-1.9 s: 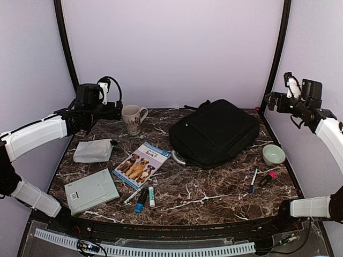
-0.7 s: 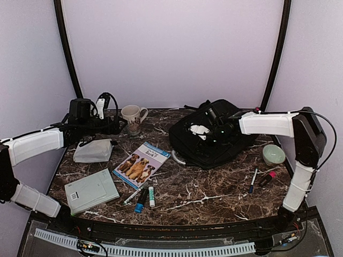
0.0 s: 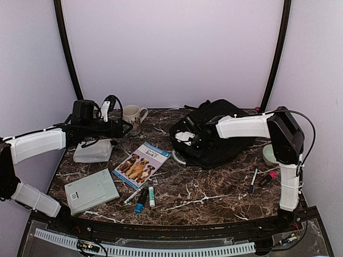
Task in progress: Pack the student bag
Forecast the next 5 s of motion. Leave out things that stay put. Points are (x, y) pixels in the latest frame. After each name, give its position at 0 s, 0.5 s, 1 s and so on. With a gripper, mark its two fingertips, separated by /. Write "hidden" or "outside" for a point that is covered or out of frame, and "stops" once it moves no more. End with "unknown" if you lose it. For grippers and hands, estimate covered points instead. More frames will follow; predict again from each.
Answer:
black backpack: (214, 134) (213, 141) (214, 151) stops
dog picture book: (141, 165) (141, 165) (141, 165) (141, 165) (141, 165) (141, 165) (141, 165) (141, 165) (145, 166) (151, 168) (152, 168)
green and white glue stick: (152, 197) (152, 197) (152, 197) (152, 197) (152, 197) (152, 197) (152, 197) (152, 197) (158, 204) (168, 215) (177, 229)
white pen with clear cap: (136, 193) (136, 193) (136, 193) (136, 193) (136, 193) (136, 193) (136, 193) (136, 193) (142, 194) (150, 196) (151, 196)
left gripper: (133, 127)/(131, 124) (137, 131)/(134, 128) (140, 139)/(139, 136) (135, 145)/(137, 141) (128, 152)/(132, 148) (129, 152)/(133, 149) (131, 153)/(135, 150) (133, 157)/(136, 154) (133, 162)/(137, 159) (132, 167)/(138, 164) (132, 169)/(137, 164)
right gripper: (188, 154)/(186, 152) (199, 160)/(197, 158) (206, 181)/(205, 178) (207, 173)/(203, 168) (188, 161)/(184, 156) (168, 162)/(165, 159) (158, 166)/(156, 163) (153, 168)/(150, 166) (150, 168)/(148, 165) (149, 165)/(146, 163) (157, 164)/(155, 162)

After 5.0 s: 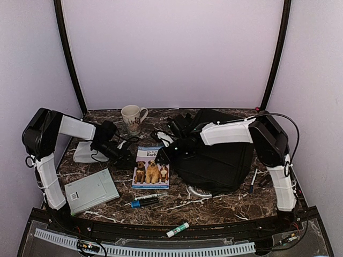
dog picture book: (152, 168) (152, 168) (151, 168) (150, 165) (146, 145) (163, 125) (175, 113) (179, 115) (180, 117) (182, 120) (184, 123)
left gripper: (132, 169)/(137, 164) (131, 169)/(137, 164) (136, 169)/(143, 163) (139, 167)/(144, 165) (138, 145)/(140, 143) (153, 128)/(154, 126) (163, 117)/(164, 116) (166, 119)/(167, 117) (167, 121)/(168, 119) (169, 124)/(170, 123) (171, 126)/(172, 125)
right gripper: (158, 164)/(155, 162) (163, 170)/(160, 166) (159, 169)/(155, 166) (159, 167)/(154, 164) (171, 151)/(167, 148) (193, 131)/(190, 128) (204, 118)/(203, 114) (197, 117)/(198, 116) (196, 117)/(198, 116) stops

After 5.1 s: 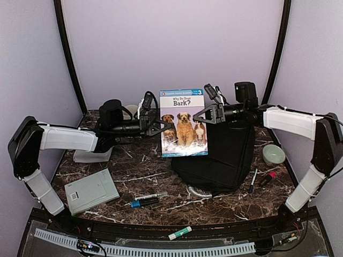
black backpack: (213, 152) (213, 152) (213, 152) (213, 152) (213, 151) (214, 150) (213, 142) (208, 141) (194, 141) (192, 136) (190, 132)
dog picture book: (184, 123) (192, 121) (222, 116) (249, 127) (250, 131) (252, 130) (268, 125) (259, 130) (236, 117) (249, 108) (236, 131)
left gripper: (171, 126)/(173, 125) (172, 129)/(173, 127) (178, 141)/(178, 138) (193, 178)/(199, 174) (207, 185)/(212, 181) (210, 186)/(213, 184) (206, 172)/(208, 171) (204, 157)/(205, 156) (199, 158)/(201, 156) (200, 132)/(202, 131) (200, 120)/(201, 119)
right gripper: (193, 118)/(196, 117) (201, 119)/(203, 118) (230, 115)/(232, 115) (256, 128)/(257, 128) (257, 132)/(258, 132) (259, 131)/(260, 131) (273, 126)/(274, 125) (263, 128)/(264, 128) (238, 116)/(240, 115) (254, 107)/(255, 107) (243, 129)/(244, 129)

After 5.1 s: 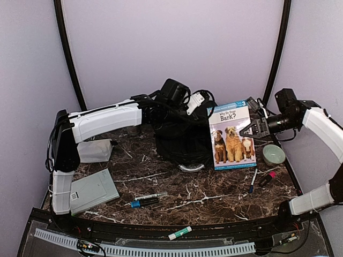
black backpack: (190, 132) (191, 131) (191, 132) (192, 133) (194, 134) (197, 134) (200, 134) (200, 136) (198, 138) (197, 140) (196, 140)
dog picture book: (232, 135) (214, 168) (197, 172) (197, 164) (197, 156) (201, 153) (201, 156) (194, 160) (188, 162) (184, 162) (184, 161)
left gripper: (199, 119)/(201, 117) (200, 115)/(201, 113) (200, 115)/(202, 113) (202, 119)/(203, 118) (204, 125)/(205, 123) (204, 128)/(206, 127) (204, 129)/(205, 127) (202, 129)/(204, 127) stops
right gripper: (240, 133)/(241, 133) (221, 164)/(223, 164) (203, 165)/(204, 166) (202, 158)/(204, 158) (203, 148)/(205, 149) (207, 145)/(209, 146) (219, 153)/(218, 151) (224, 168)/(220, 163) (218, 182)/(214, 177) (195, 185)/(192, 182) (188, 184)/(186, 181)

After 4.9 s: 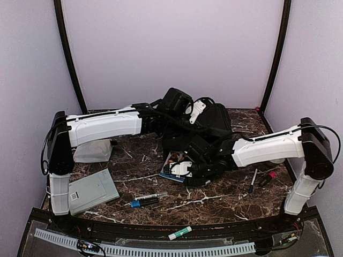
dog picture book: (184, 162) (185, 153) (187, 147) (189, 146) (191, 145) (193, 143) (196, 141) hidden hidden hidden hidden
left gripper: (200, 129)/(202, 127) (199, 128)/(200, 126) (197, 126)/(199, 125) (198, 128)/(199, 126) (197, 129)/(199, 127) (197, 130)/(199, 128) (197, 131)/(198, 129) (170, 149)/(175, 144) (128, 162)/(133, 157) (91, 167)/(94, 161) (65, 188)/(84, 171)
right gripper: (189, 185)/(186, 183) (187, 175)/(184, 172) (188, 167)/(186, 165) (191, 166)/(188, 164) (193, 174)/(191, 171) (199, 181)/(196, 179) (204, 189)/(201, 186) (208, 181)/(203, 177) (194, 164)/(191, 154) (179, 166)/(178, 157) (181, 173)/(180, 164)

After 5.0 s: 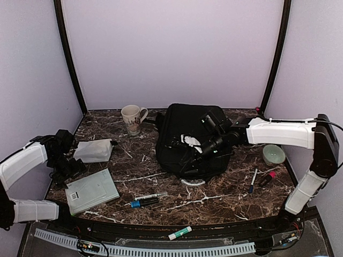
grey-green notebook: (92, 191) (101, 188) (112, 185) (123, 182) (125, 182) (129, 181) (133, 179) (135, 178) (136, 177) (137, 176) (138, 172)
left gripper: (65, 187)/(85, 170) (75, 184)/(94, 169) (87, 179)/(106, 167) (99, 175)/(118, 165) (97, 180)/(111, 171) (103, 170)/(113, 163) (111, 158)/(117, 153) (111, 172)/(118, 168) (117, 175)/(125, 168) (118, 174)/(126, 166) (122, 165)/(125, 159)
right gripper: (181, 173)/(180, 164) (181, 173)/(180, 164) (182, 174)/(180, 165) (182, 175)/(181, 165) (169, 164)/(167, 158) (161, 167)/(159, 162) (154, 173)/(152, 170) (151, 176)/(148, 173) (152, 174)/(150, 172) stops

